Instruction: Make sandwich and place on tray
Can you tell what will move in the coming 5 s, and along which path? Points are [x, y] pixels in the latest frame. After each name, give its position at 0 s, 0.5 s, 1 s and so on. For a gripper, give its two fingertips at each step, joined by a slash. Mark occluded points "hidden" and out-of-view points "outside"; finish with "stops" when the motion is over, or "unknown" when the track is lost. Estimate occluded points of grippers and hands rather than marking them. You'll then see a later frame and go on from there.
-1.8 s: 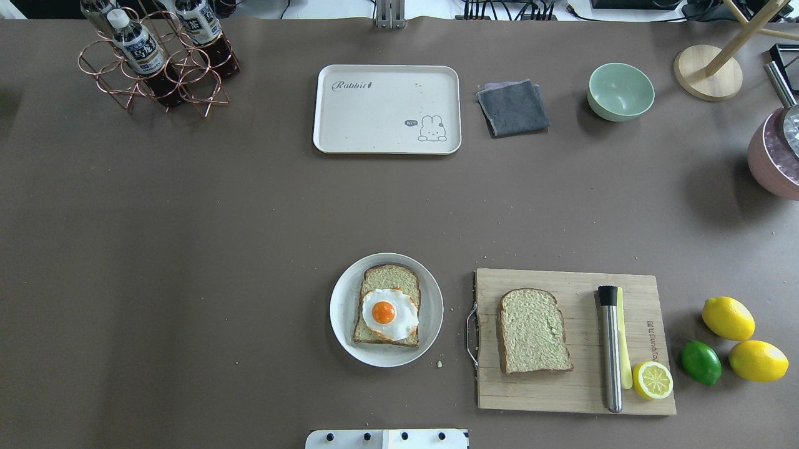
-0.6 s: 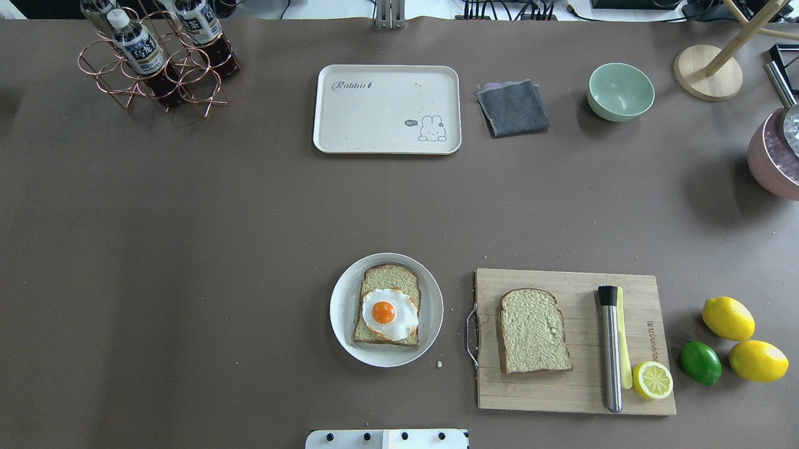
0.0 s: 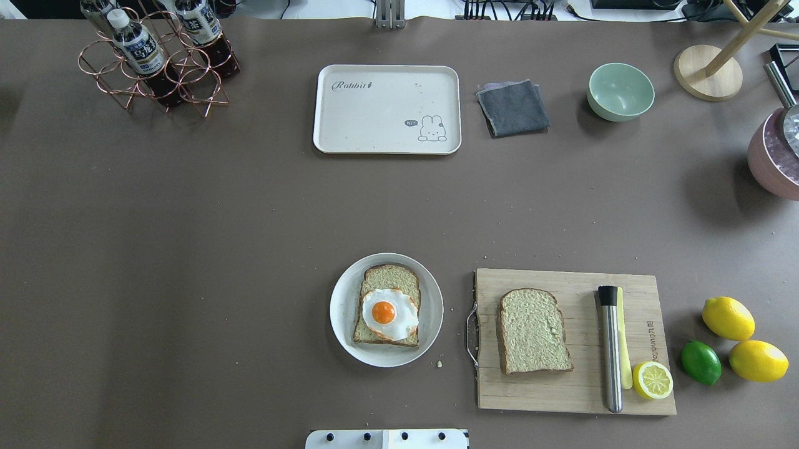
plain bread slice: [533, 332] [533, 332] [533, 332] [533, 332] [533, 332] [533, 332] [533, 332] [534, 332] [529, 317] [512, 295] [453, 301]
robot's right gripper: outside outside [701, 255]/[734, 256] [630, 291]/[664, 293] [564, 314]/[604, 315] [549, 326]/[585, 326] [548, 341]/[577, 341] [547, 345]/[571, 344] [555, 329]/[558, 329] [518, 300]/[521, 300] [439, 311]/[441, 312]

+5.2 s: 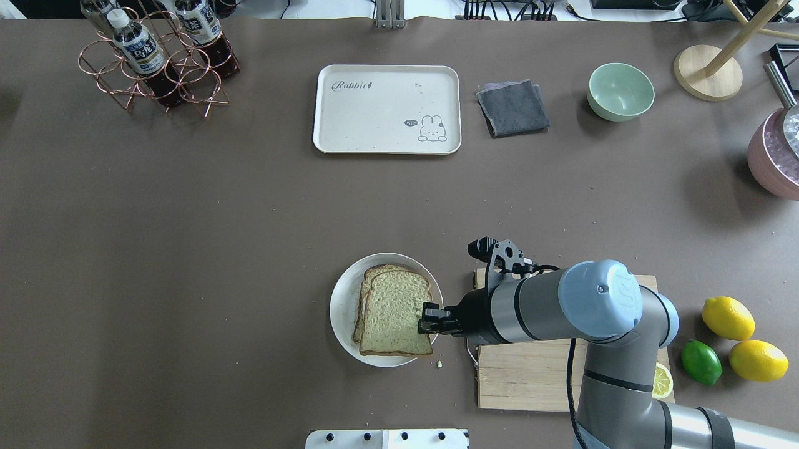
robot's left gripper: outside outside outside outside outside outside outside [98, 270]/[140, 263] [254, 295]/[298, 286] [290, 310]/[335, 303] [304, 303]/[348, 297]
robot's right gripper: [418, 327]/[420, 328] [409, 336]/[412, 336] [408, 332]/[410, 332] [407, 325]/[409, 325] [405, 321]/[408, 322] [398, 317]/[417, 322] [408, 280]/[449, 294] [465, 217]/[507, 235] [569, 188]/[609, 201] [687, 195]/[726, 203] [751, 208]/[791, 215]

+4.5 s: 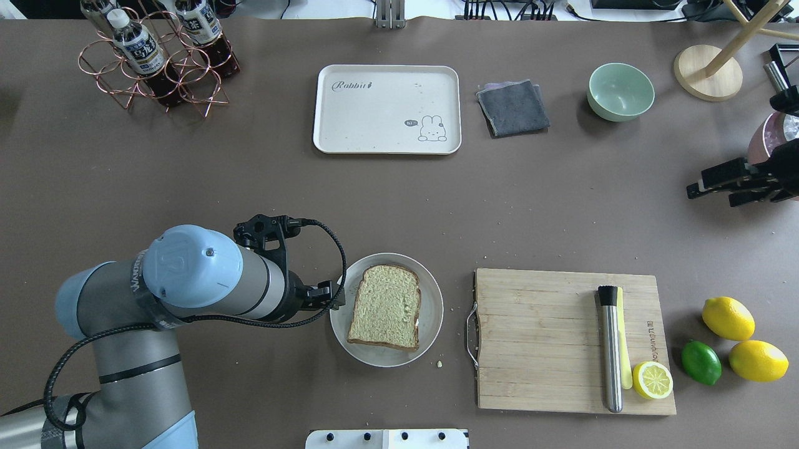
plain bread slice: [385, 308] [385, 308] [385, 308] [385, 308] [386, 304] [390, 247] [393, 179] [395, 96] stops
round white plate: [386, 309] [386, 309] [386, 309] [386, 309] [388, 306] [391, 249] [393, 182] [394, 100] [389, 100] stops
bread slice with fried egg: [387, 306] [387, 306] [387, 306] [387, 306] [389, 301] [391, 247] [394, 181] [396, 101] stops
robot's left gripper: [290, 310]/[335, 303] [304, 303]/[348, 297] [323, 310]/[343, 307] [325, 316]/[344, 313] [336, 311]/[337, 311] [338, 231]/[339, 230] [351, 136]/[352, 136] [344, 111]/[345, 111] [341, 115]/[352, 110] [326, 114]/[351, 102] [227, 115]/[256, 107]
robot's right gripper: [687, 195]/[726, 203] [751, 208]/[791, 215] [761, 212]/outside [766, 214]/outside [768, 216]/outside [775, 212]/outside [775, 210]/outside [774, 210]/outside [766, 212]/outside [761, 213]/outside [766, 209]/outside

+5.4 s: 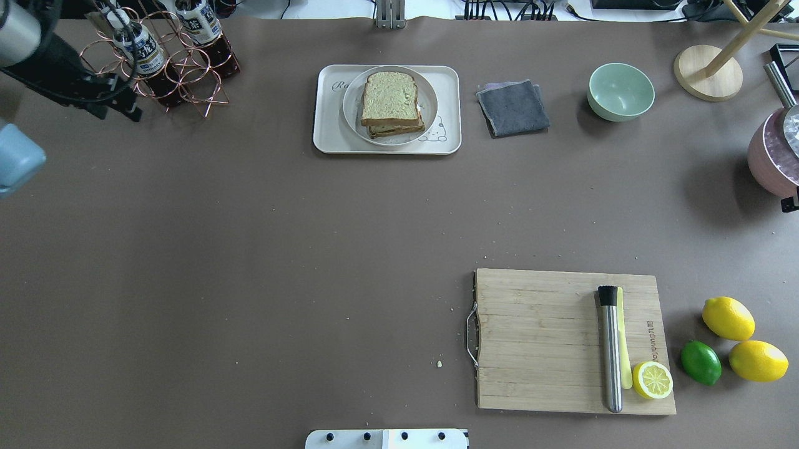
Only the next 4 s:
robot's left gripper: [93, 116]/[125, 119] outside outside outside outside outside outside outside outside
robot's right gripper: [787, 208]/outside outside outside outside outside outside outside outside outside

